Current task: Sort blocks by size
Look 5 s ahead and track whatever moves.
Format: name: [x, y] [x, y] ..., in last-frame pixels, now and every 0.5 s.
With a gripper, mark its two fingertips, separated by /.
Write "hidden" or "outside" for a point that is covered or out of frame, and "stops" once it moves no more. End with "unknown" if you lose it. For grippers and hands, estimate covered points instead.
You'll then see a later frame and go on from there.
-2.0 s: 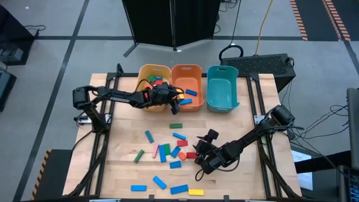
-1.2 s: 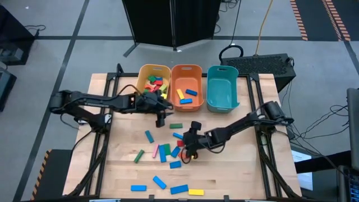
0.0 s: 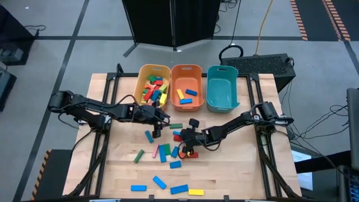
long blue block: [179, 134] [182, 134] [181, 135] [181, 137] [179, 137] [177, 136] [177, 134] [178, 125] [179, 110] [181, 99] [185, 97]
robot's left gripper: [170, 117]/[171, 125] [171, 120]/[171, 128] [171, 122]/[171, 129] [172, 128]/[171, 136] [173, 129]/[172, 137] [174, 129]/[172, 137] [174, 133]/[173, 135] [175, 126]/[175, 128] [175, 108]/[175, 110] [177, 99]/[177, 100] [184, 96]/[184, 97]
robot's right gripper: [181, 135]/[182, 133] [183, 134]/[184, 132] [182, 135]/[183, 134] [182, 139]/[183, 137] [180, 138]/[180, 136] [178, 137]/[179, 135] [178, 136]/[178, 135] [185, 129]/[188, 125] [188, 133]/[191, 129] [189, 137]/[192, 133] [192, 142]/[195, 138]

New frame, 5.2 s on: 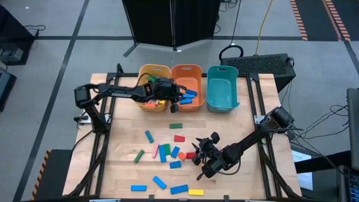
long green block: [176, 126] [176, 126] [176, 126] [176, 126] [176, 126] [176, 126] [176, 126] [179, 123] [183, 117] [185, 112] [184, 111]
robot's left gripper: [185, 96]/[185, 97] [184, 93]/[185, 99] [180, 93]/[181, 100] [172, 96]/[172, 103] [171, 95]/[172, 102] [171, 95]/[172, 102] [171, 95]/[172, 103] [174, 96]/[174, 103] [176, 100]/[176, 107] [177, 100]/[178, 106] [180, 109]/[181, 114]
robot's right gripper: [192, 142]/[196, 138] [194, 135]/[198, 131] [186, 129]/[188, 125] [182, 128]/[183, 122] [180, 128]/[181, 120] [180, 129]/[180, 122] [180, 128]/[181, 124] [181, 126]/[182, 123] [186, 120]/[188, 116] [190, 113]/[192, 110] [189, 112]/[190, 109]

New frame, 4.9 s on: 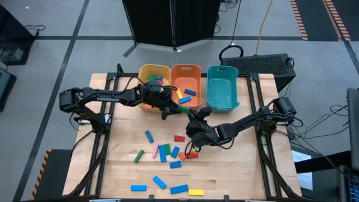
long green block: [185, 111] [184, 111] [184, 110] [183, 102] [180, 97] [178, 100] stops
robot's left gripper: [180, 108]/[181, 112] [183, 110]/[183, 114] [183, 111]/[183, 113] [182, 104]/[182, 105] [175, 93]/[175, 93] [174, 90]/[176, 93] [175, 94]/[176, 98] [162, 103]/[163, 108] [151, 118]/[153, 123] [146, 130]/[147, 135] [141, 139]/[142, 144]
robot's right gripper: [189, 112]/[190, 110] [189, 112]/[190, 109] [189, 112]/[190, 109] [194, 108]/[197, 105] [192, 109]/[196, 105] [191, 111]/[194, 106] [182, 120]/[184, 114] [174, 129]/[174, 122] [166, 137]/[165, 129] [160, 142]/[158, 135] [157, 148]/[154, 141]

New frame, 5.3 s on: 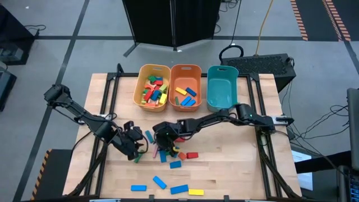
pink block: [155, 151] [155, 151] [155, 151] [154, 150] [153, 147] [154, 142] [153, 139] [153, 138] [154, 134] [158, 125] [169, 110]
robot's left gripper: [143, 140]/[143, 145] [143, 139]/[144, 144] [144, 139]/[145, 145] [144, 139]/[145, 145] [144, 138]/[145, 144] [146, 138]/[147, 144] [149, 136]/[150, 144] [150, 135]/[151, 141] [151, 136]/[151, 138] [156, 127]/[157, 128] [166, 111]/[167, 112]
robot's right gripper: [158, 150]/[154, 144] [158, 150]/[155, 145] [158, 149]/[155, 144] [159, 147]/[157, 144] [159, 144]/[158, 142] [160, 137]/[159, 135] [158, 137]/[157, 135] [157, 137]/[156, 135] [166, 132]/[165, 127] [185, 137]/[184, 133] [187, 135]/[188, 131]

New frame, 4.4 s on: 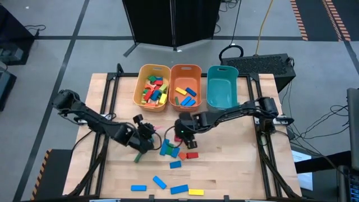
pink block: [156, 128] [168, 113] [172, 99] [177, 97] [182, 96] stops
robot's left gripper: [154, 128]/[155, 130] [165, 114]/[165, 116] [171, 99]/[172, 100] [175, 96]/[176, 97] [176, 94]/[177, 97] [166, 99]/[168, 102] [162, 106]/[163, 110] [153, 110]/[155, 114] [145, 125]/[146, 129] [140, 137]/[141, 140] [138, 134]/[140, 137]
robot's right gripper: [182, 136]/[181, 131] [187, 133]/[187, 129] [185, 138]/[186, 134] [184, 138]/[185, 134] [184, 136]/[185, 132] [180, 137]/[181, 133] [176, 132]/[177, 128] [180, 117]/[181, 114] [175, 127]/[176, 123] [165, 137]/[165, 133] [152, 144]/[153, 138]

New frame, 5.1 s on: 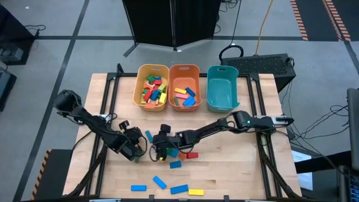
teal block: [149, 136] [149, 136] [149, 135] [151, 135] [157, 135] [159, 138] [160, 139] [162, 139] [164, 139] [166, 139] [169, 139]
robot's left gripper: [138, 133]/[139, 136] [142, 131]/[144, 135] [143, 133]/[144, 136] [144, 137]/[145, 140] [144, 138]/[146, 141] [147, 134]/[150, 140] [153, 135]/[157, 145] [158, 136]/[160, 147] [163, 139]/[164, 148] [169, 135]/[169, 145] [169, 140]/[169, 142]
robot's right gripper: [152, 145]/[153, 137] [149, 144]/[153, 133] [152, 138]/[154, 132] [155, 136]/[156, 133] [164, 137]/[164, 133] [164, 139]/[164, 136] [164, 140]/[164, 137] [167, 140]/[167, 137] [173, 137]/[174, 135] stops

